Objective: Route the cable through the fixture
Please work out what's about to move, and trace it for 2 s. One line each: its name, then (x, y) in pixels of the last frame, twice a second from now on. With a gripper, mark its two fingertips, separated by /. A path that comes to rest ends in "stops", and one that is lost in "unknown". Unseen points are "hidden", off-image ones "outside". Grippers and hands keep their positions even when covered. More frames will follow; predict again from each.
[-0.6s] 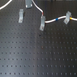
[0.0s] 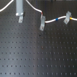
white cable with colored bands: (41, 11) (39, 12) (37, 13) stops
robot gripper: outside (20, 5)/(21, 4) (17, 4)/(18, 3) (16, 7)/(17, 6) (16, 10)/(17, 9)

